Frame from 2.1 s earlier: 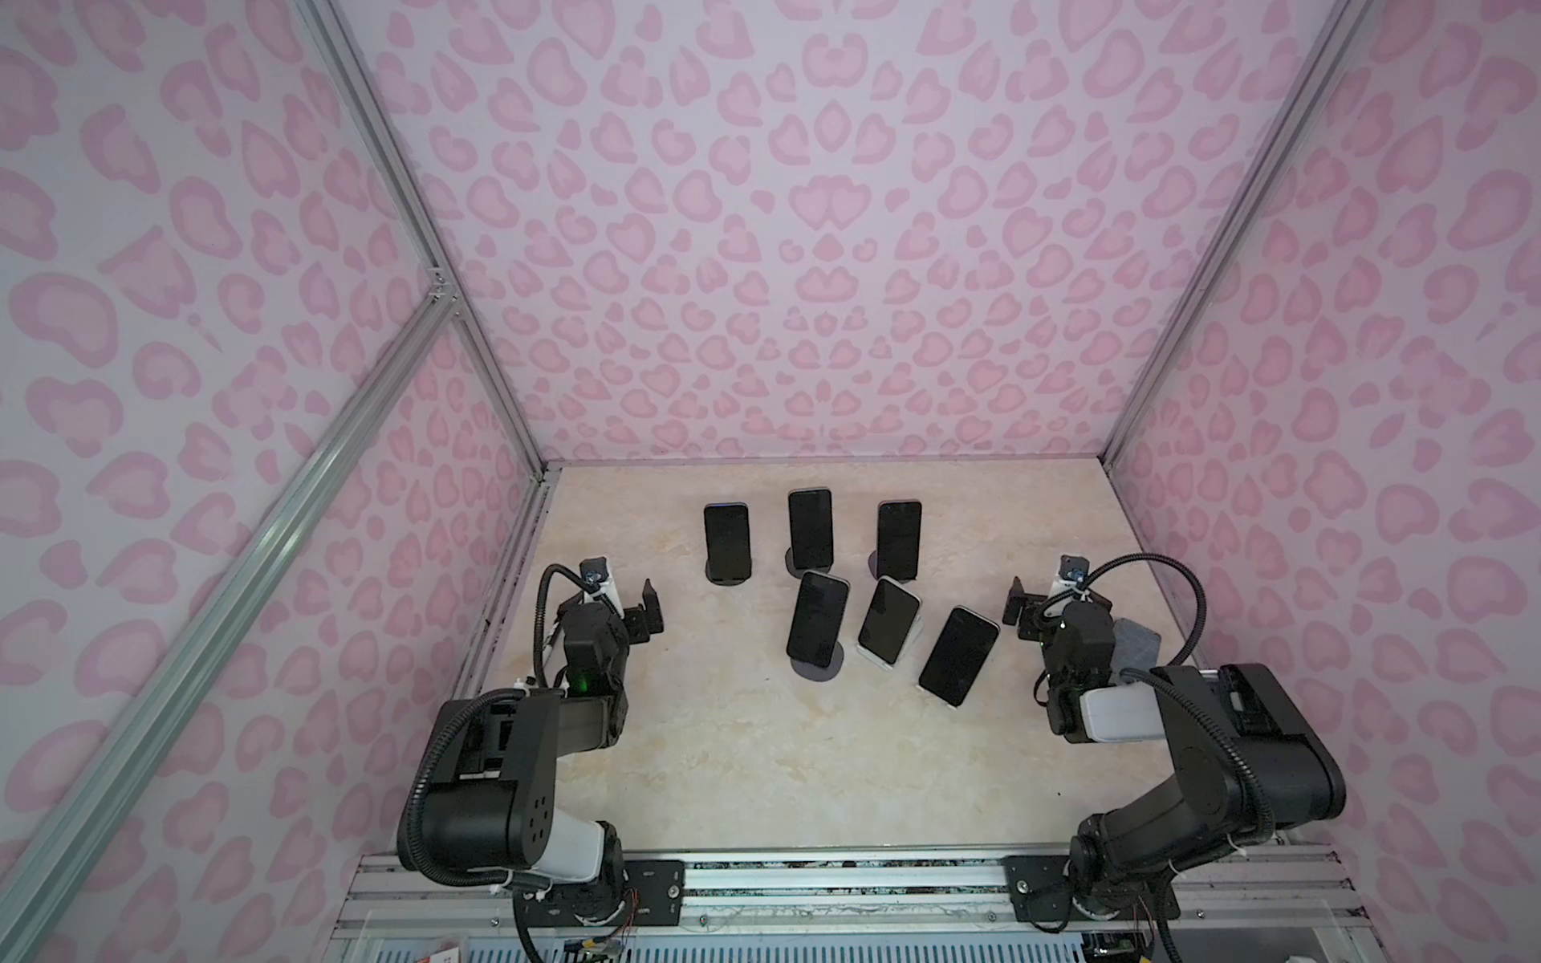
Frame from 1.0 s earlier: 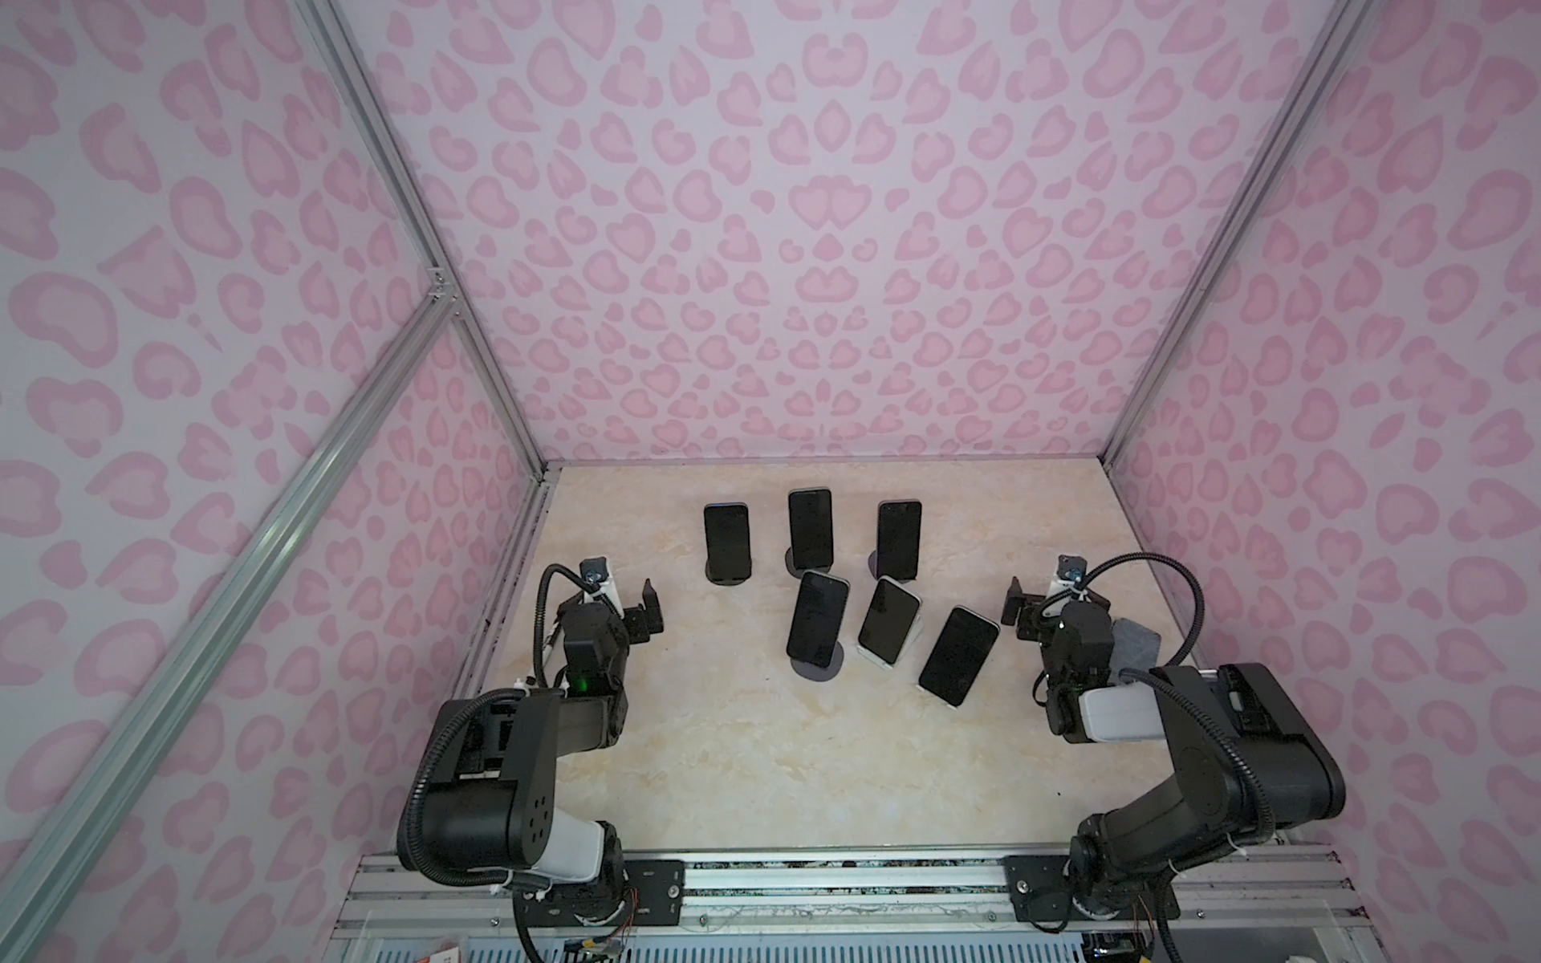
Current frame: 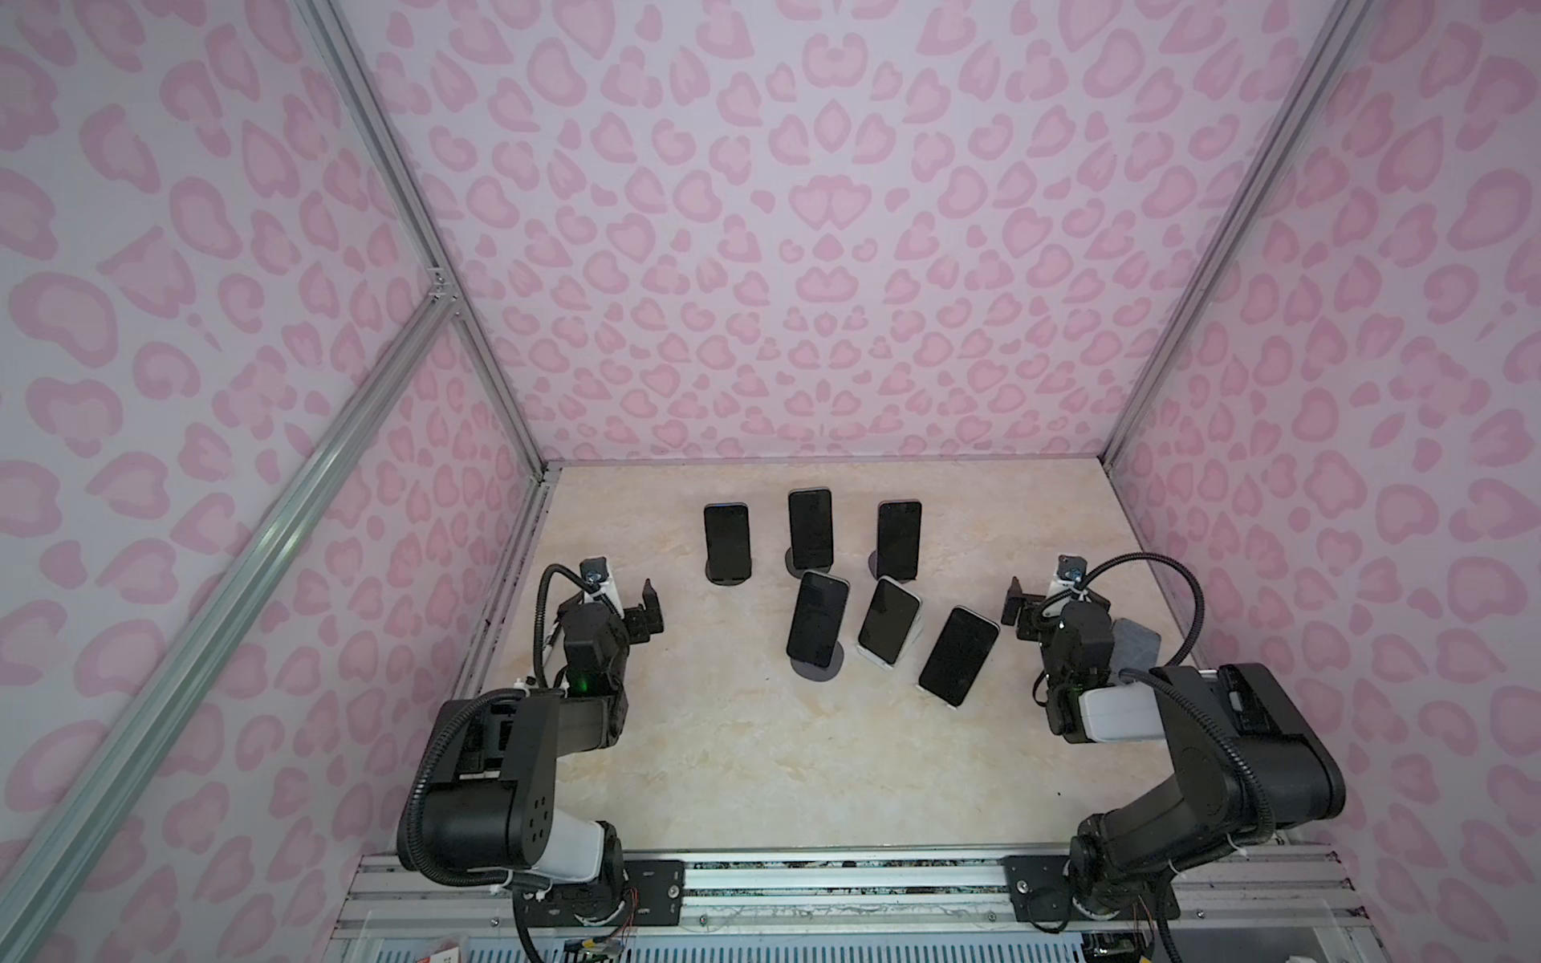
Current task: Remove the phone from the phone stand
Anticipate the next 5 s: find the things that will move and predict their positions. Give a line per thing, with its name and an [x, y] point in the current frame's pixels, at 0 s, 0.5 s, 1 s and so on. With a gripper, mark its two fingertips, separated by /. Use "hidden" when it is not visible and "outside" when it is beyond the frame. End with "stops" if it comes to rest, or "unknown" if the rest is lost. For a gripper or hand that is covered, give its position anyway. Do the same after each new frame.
robot's left gripper: [589, 591]/[648, 583] [589, 591]/[648, 583] [589, 591]/[648, 584] [561, 520]/[627, 507] [565, 530]/[613, 494] [639, 523]/[701, 503] [679, 515]/[740, 509] [697, 522]/[756, 518] stops
robot's right gripper: [1016, 580]/[1079, 587] [1014, 580]/[1077, 586] [1014, 579]/[1078, 585] [1051, 514]/[1120, 531] [1068, 534]/[1104, 565] [1024, 568]/[1076, 590] stops

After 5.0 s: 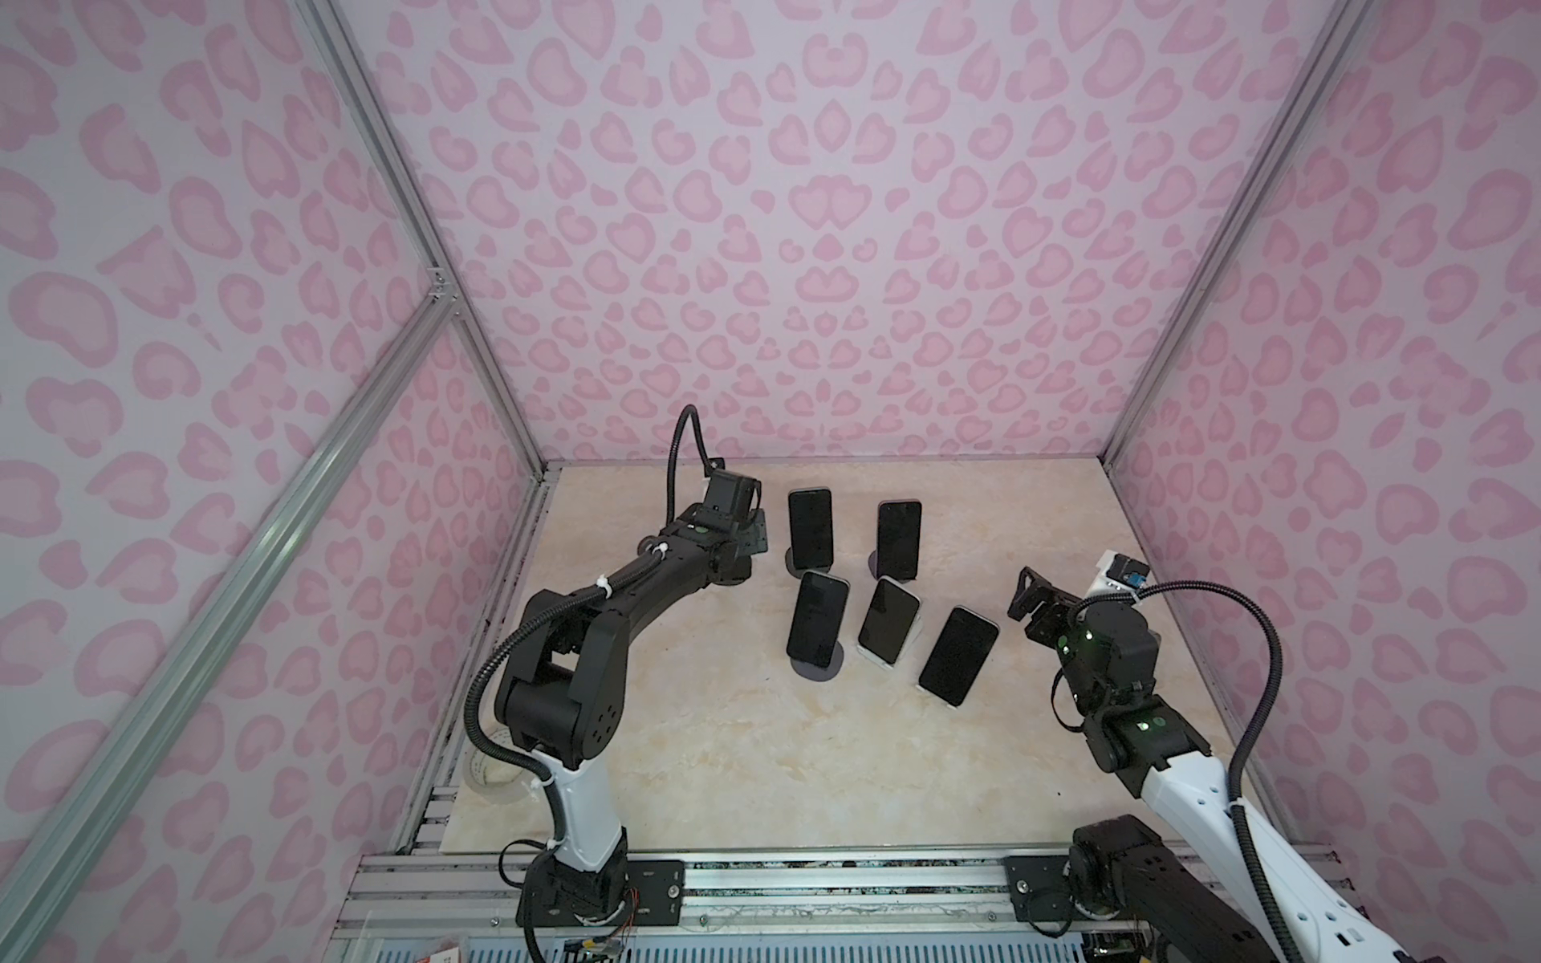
black phone: [727, 542] [728, 536] [729, 530] [713, 562] [685, 620] [671, 641] [666, 645] [659, 653] [653, 662] [658, 664] [668, 666]
robot's left gripper: [700, 530]/[752, 525] [703, 533]/[749, 530] [701, 534]/[745, 531] [685, 515]/[732, 511] [648, 586]/[699, 579] [651, 630]/[701, 626] [635, 633]/[684, 631] [636, 634]/[682, 635] [636, 652]/[682, 653] [638, 657]/[683, 659] [647, 659]/[693, 658]

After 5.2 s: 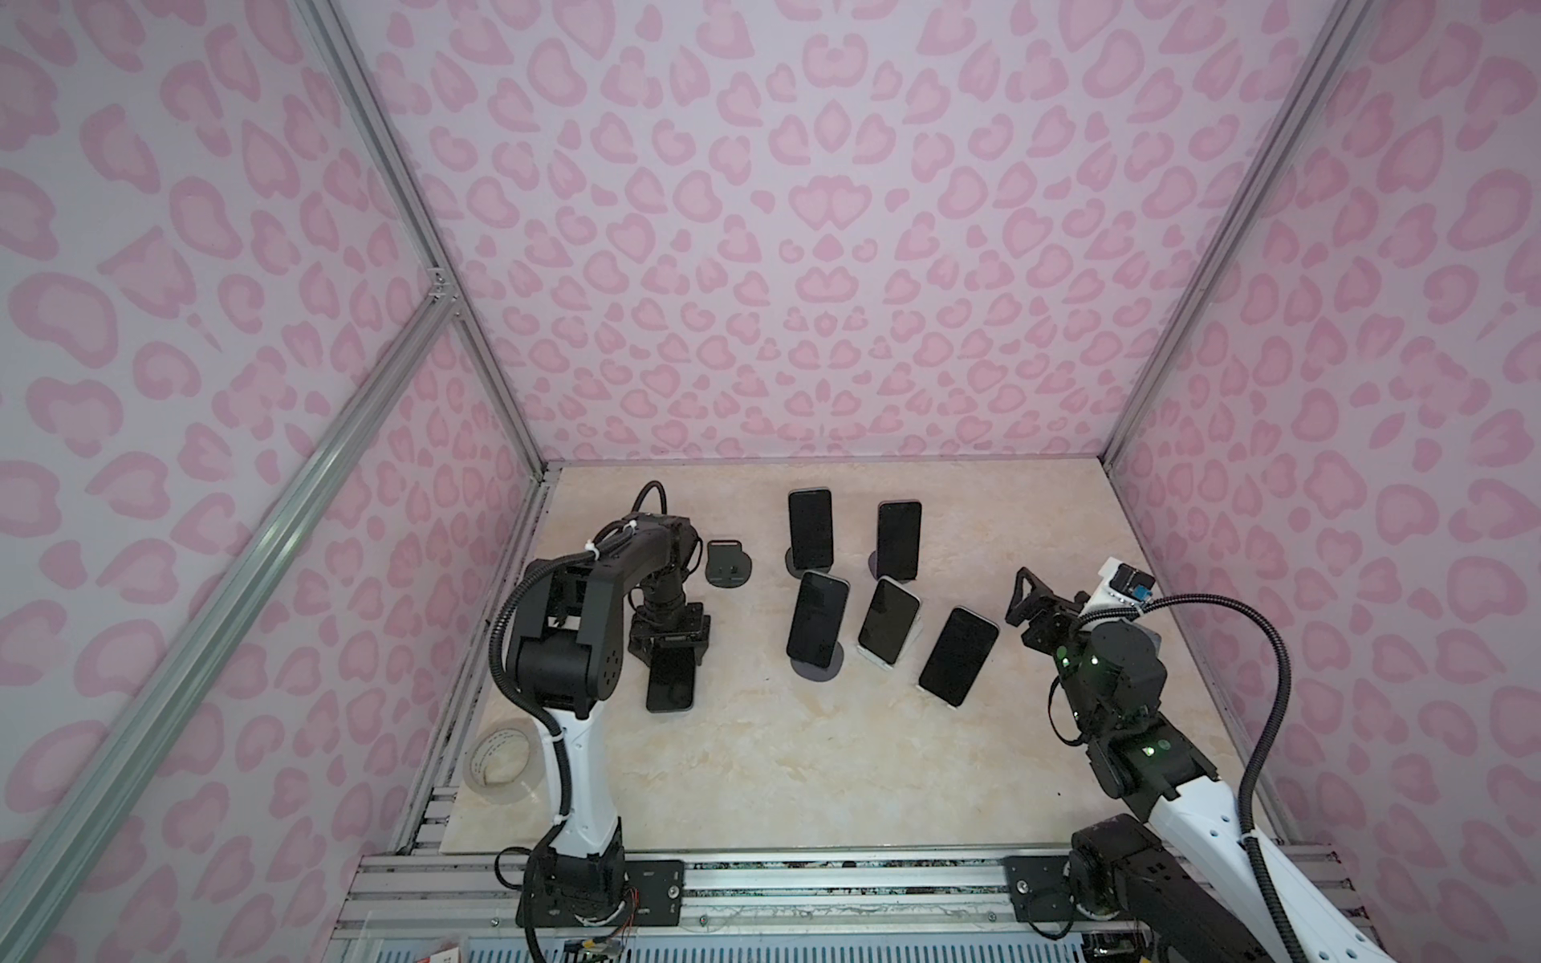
robot's left gripper: [654, 668]/[700, 666] [654, 697]/[703, 695] [653, 694]/[703, 692] [648, 656]/[697, 657] [681, 576]/[732, 582] [700, 537]/[752, 538] [713, 531]/[763, 531] [716, 531]/[766, 532] [708, 538]/[758, 537] [707, 545]/[750, 543] [700, 549]/[733, 548]

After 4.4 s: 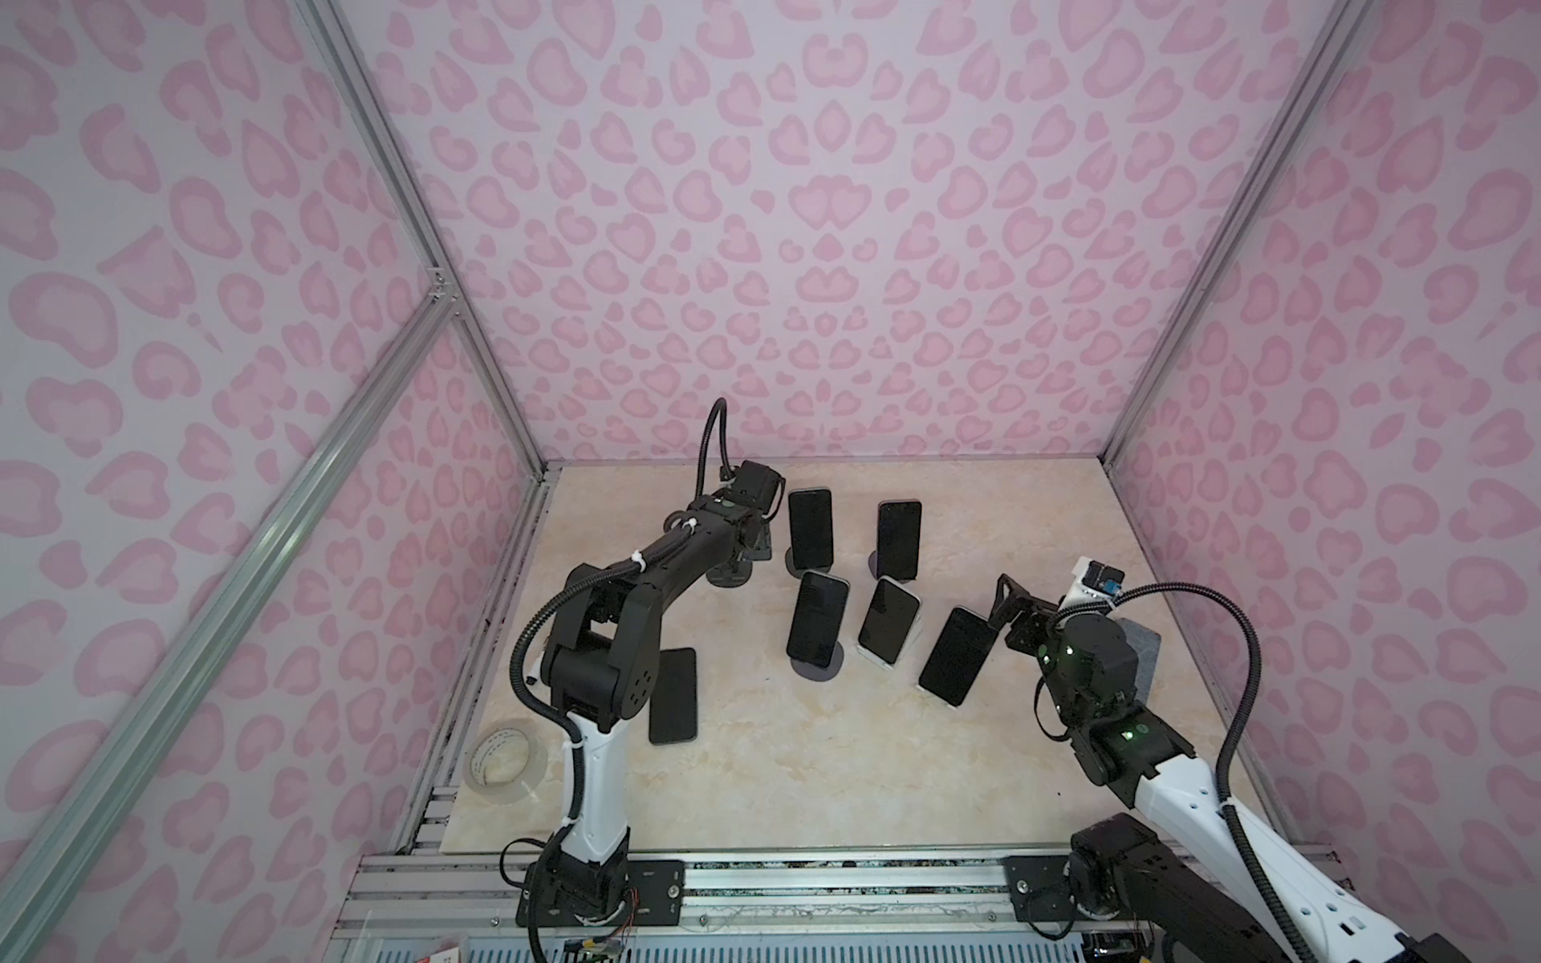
dark gray phone stand: [727, 563] [727, 563] [664, 577] [635, 584] stops
robot's left gripper: [707, 544]/[752, 542] [707, 547]/[739, 546] [649, 561]/[683, 556] [604, 575]/[637, 566] [596, 576]/[646, 560] [690, 584]/[750, 584] [756, 603]/[819, 618] [788, 597]/[847, 617] stops
robot's right gripper: [1002, 578]/[1060, 598] [1002, 578]/[1060, 598] [1002, 577]/[1059, 597] [1000, 578]/[1058, 597] [999, 579]/[1057, 598] [1014, 571]/[1074, 593] [1011, 575]/[1071, 596] [1013, 574]/[1073, 596] [1012, 574]/[1071, 595] [949, 581]/[1003, 577] [926, 589]/[981, 576]

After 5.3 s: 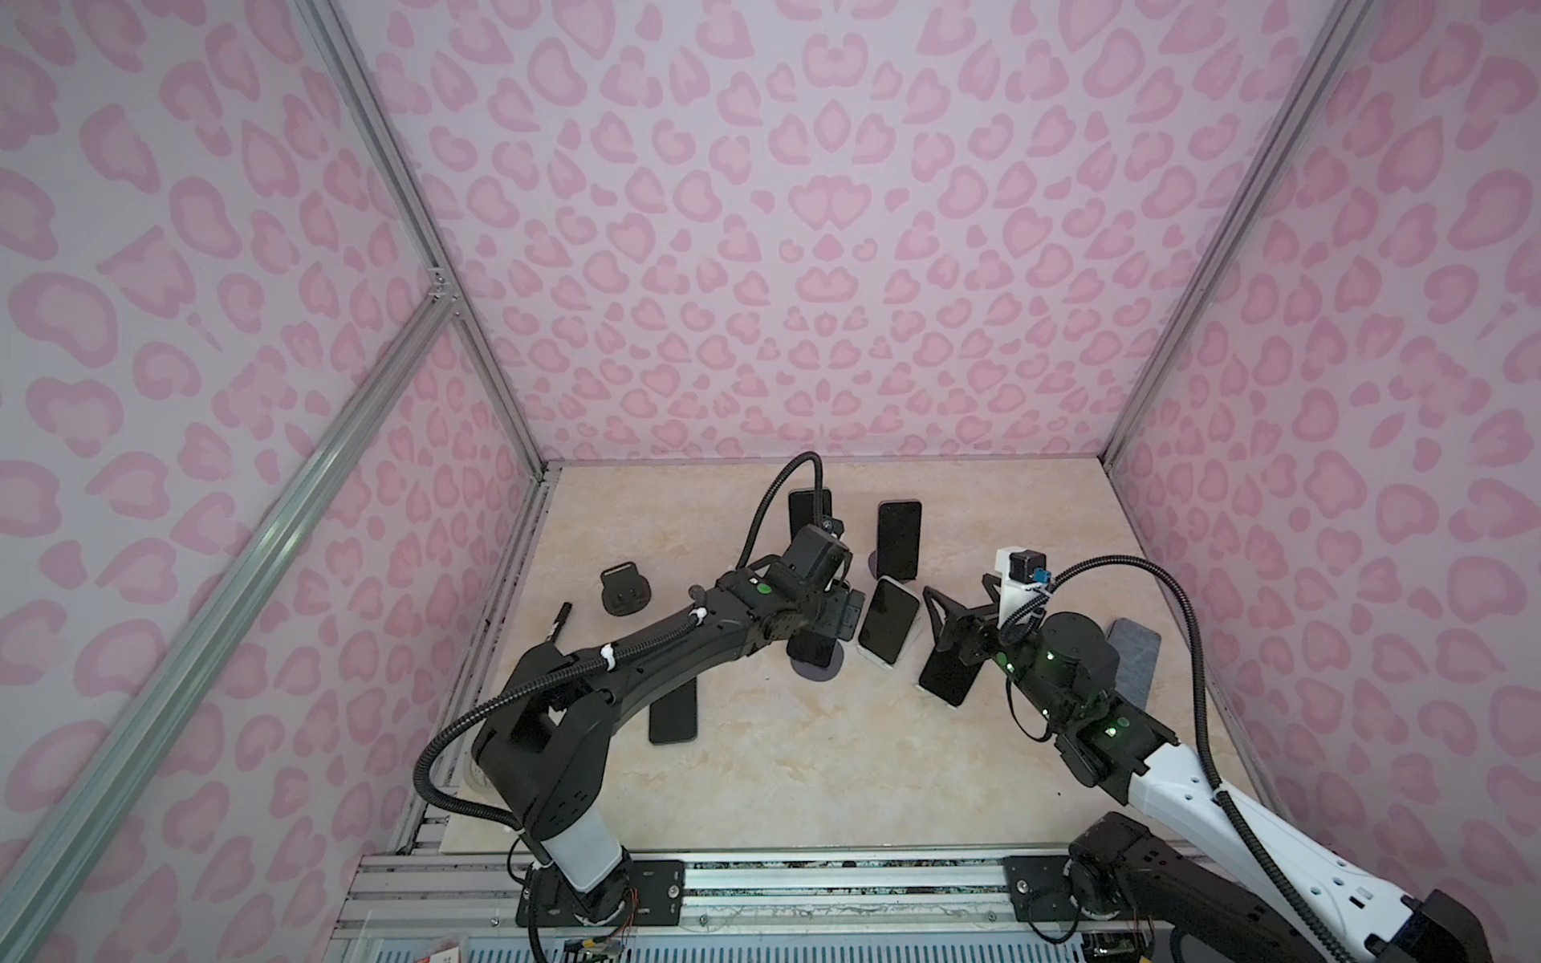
black phone: [816, 619] [816, 619] [816, 619] [815, 614] [782, 599] [727, 584] [689, 579] [684, 588] [687, 593] [690, 598] [696, 602]
robot's left gripper: [799, 587]/[854, 607] [801, 590]/[850, 609] [801, 595]/[845, 612] [800, 590]/[844, 608] [779, 572]/[827, 586] [692, 560]/[742, 560] [655, 560]/[700, 555] [663, 570]/[706, 571] [668, 576]/[709, 578] [672, 583]/[712, 585] [683, 591]/[723, 591]

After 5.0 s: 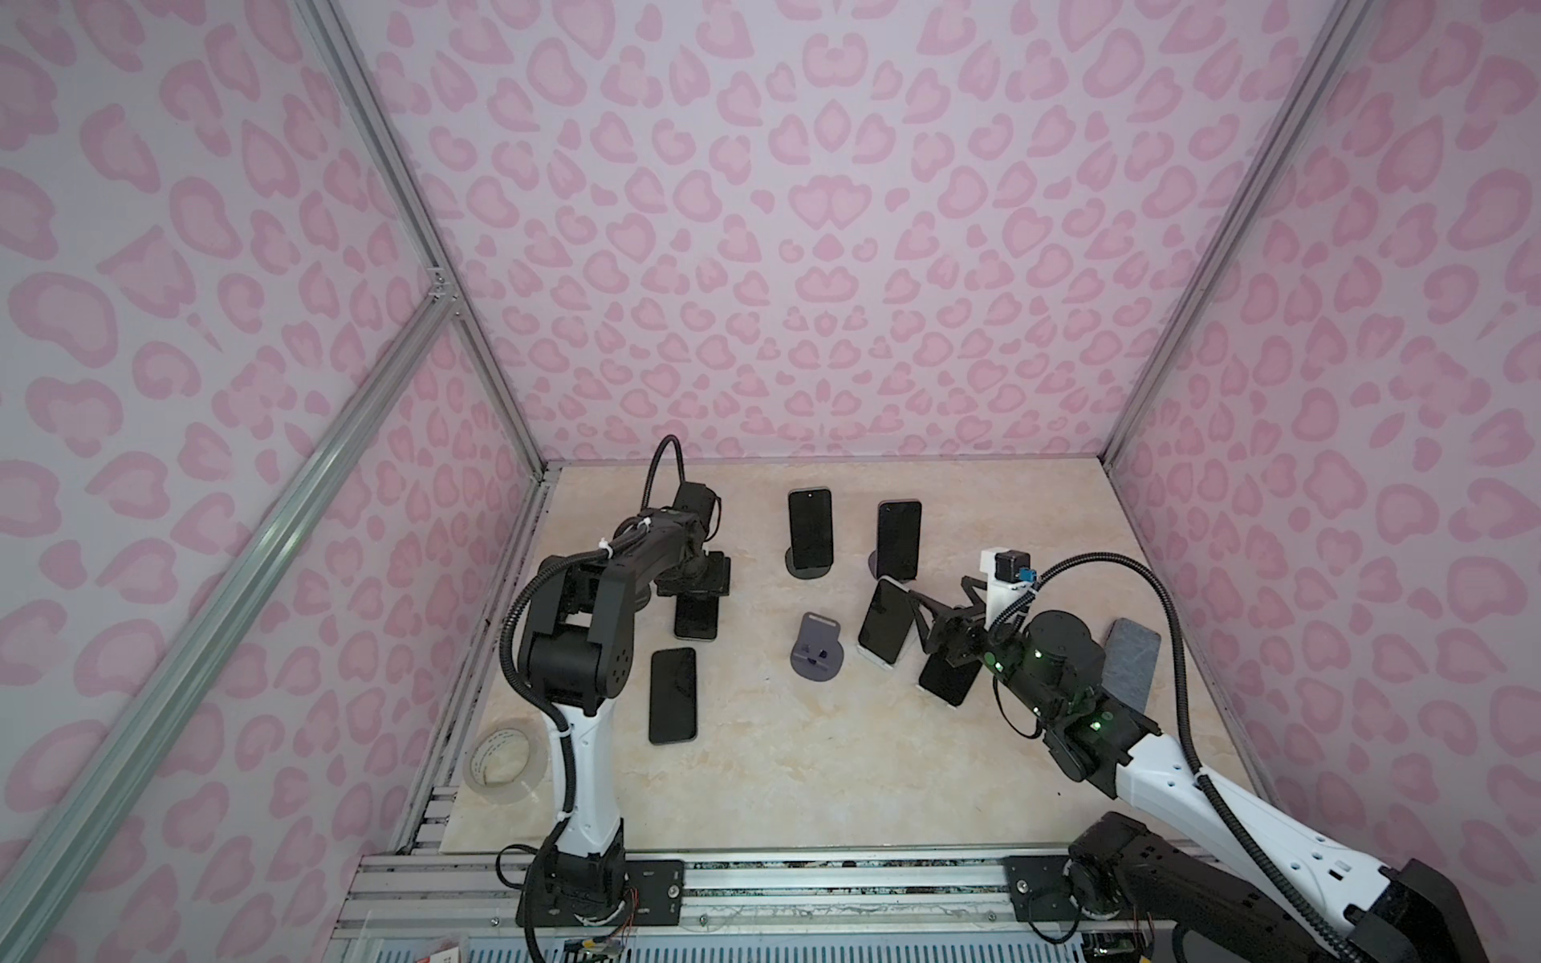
purple-gray phone stand: [816, 648] [816, 648] [816, 648] [816, 648] [816, 648] [816, 648] [816, 648] [806, 640] [761, 600] [737, 558] [742, 535]
robot's left gripper: [683, 591]/[723, 591] [684, 591]/[724, 590] [682, 593]/[724, 591] [678, 594]/[723, 591] [727, 585]/[787, 597] [784, 625]/[844, 646] [794, 623]/[843, 638] [795, 622]/[832, 631] [735, 587]/[774, 587] [706, 545]/[744, 539] [718, 515]/[752, 510]

